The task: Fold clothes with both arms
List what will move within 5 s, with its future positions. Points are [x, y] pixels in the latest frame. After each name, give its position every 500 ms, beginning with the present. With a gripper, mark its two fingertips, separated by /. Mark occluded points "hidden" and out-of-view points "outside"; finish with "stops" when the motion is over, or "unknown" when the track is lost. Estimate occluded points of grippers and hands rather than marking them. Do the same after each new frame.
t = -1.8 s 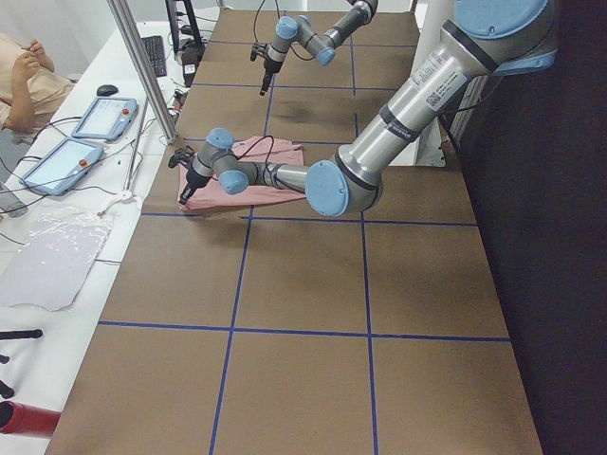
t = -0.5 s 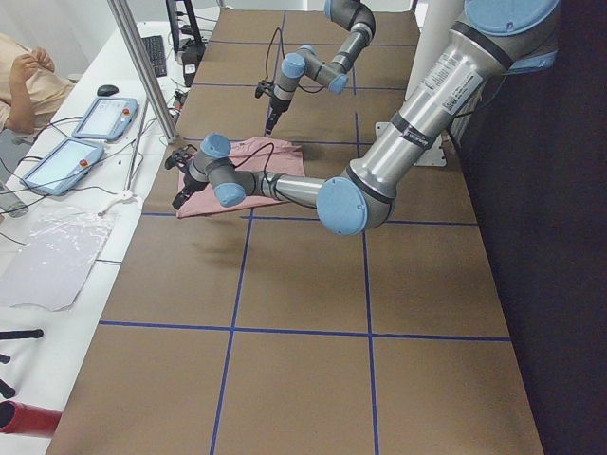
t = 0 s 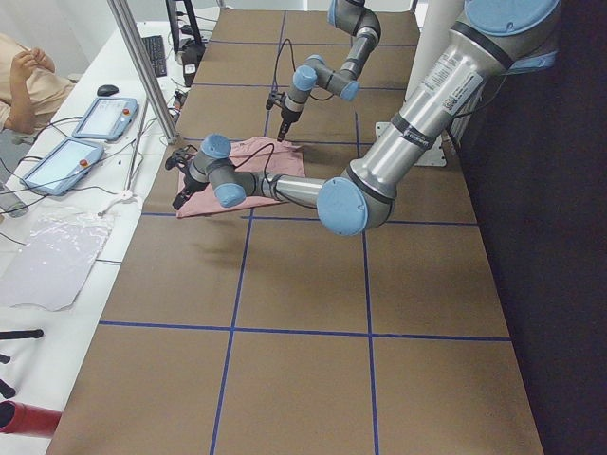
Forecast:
pink shirt: [244, 176] [244, 176] [244, 176] [246, 175] [253, 171] [261, 165] [273, 158] [285, 150] stops
robot's left gripper: [178, 208]/[193, 193] [178, 208]/[193, 193] [180, 209]/[194, 194] [181, 209]/[196, 194] [182, 207]/[196, 191] [183, 207]/[197, 191] [183, 206]/[197, 191] [185, 201]/[199, 185] [223, 186]/[232, 167] [288, 185]/[292, 163] [336, 175]/[334, 155]
robot's right gripper: [279, 141]/[282, 135] [281, 143]/[284, 137] [283, 143]/[285, 140] [284, 143]/[285, 141] [285, 141]/[285, 141] [304, 124]/[304, 124] [329, 122]/[329, 122] [333, 123]/[334, 116] [334, 120]/[335, 108] stops

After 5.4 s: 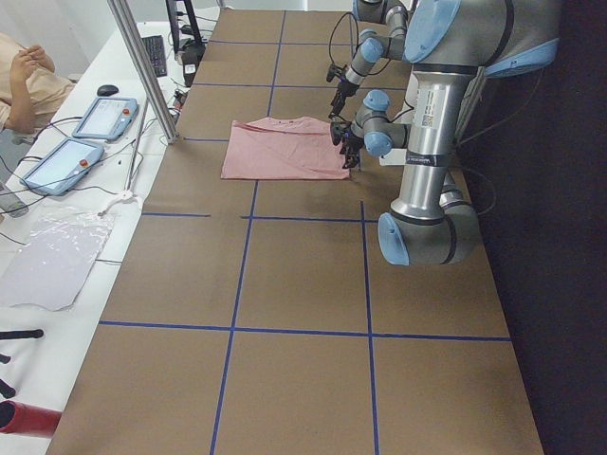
robot's left gripper: [345, 169]/[341, 152] [341, 172]/[340, 160] [342, 177]/[340, 166] [343, 180]/[342, 169] [344, 174]/[344, 173] stops
robot's right gripper: [330, 118]/[332, 106] [330, 118]/[332, 106] [330, 118]/[332, 106] [330, 118]/[332, 106] [329, 118]/[332, 106] [330, 119]/[332, 108] [329, 125]/[331, 117] [329, 130]/[331, 122] [332, 133]/[334, 125] stops

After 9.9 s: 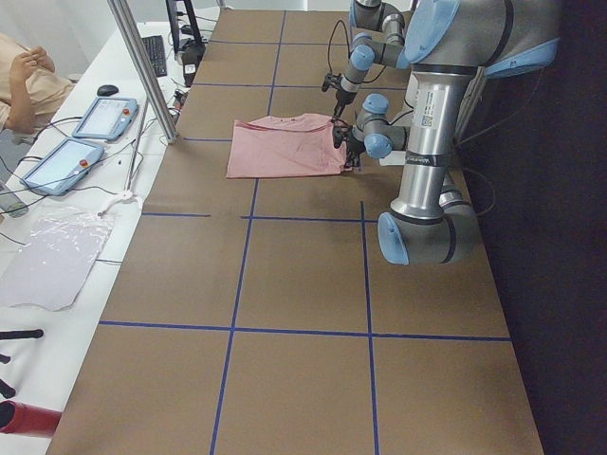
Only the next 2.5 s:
pink shirt: [288, 147] [299, 145] [311, 143] [317, 143] [310, 148] [304, 152]
robot's left gripper: [346, 167]/[346, 166] [358, 134]/[358, 134] [364, 118]/[364, 118] [334, 129]/[334, 129] [292, 144]/[293, 144] [252, 157]/[258, 144]
robot's right gripper: [333, 122]/[333, 121] [342, 98]/[342, 97] [350, 85]/[350, 85] [334, 97]/[334, 96] [299, 108]/[299, 107] [266, 113]/[269, 105]

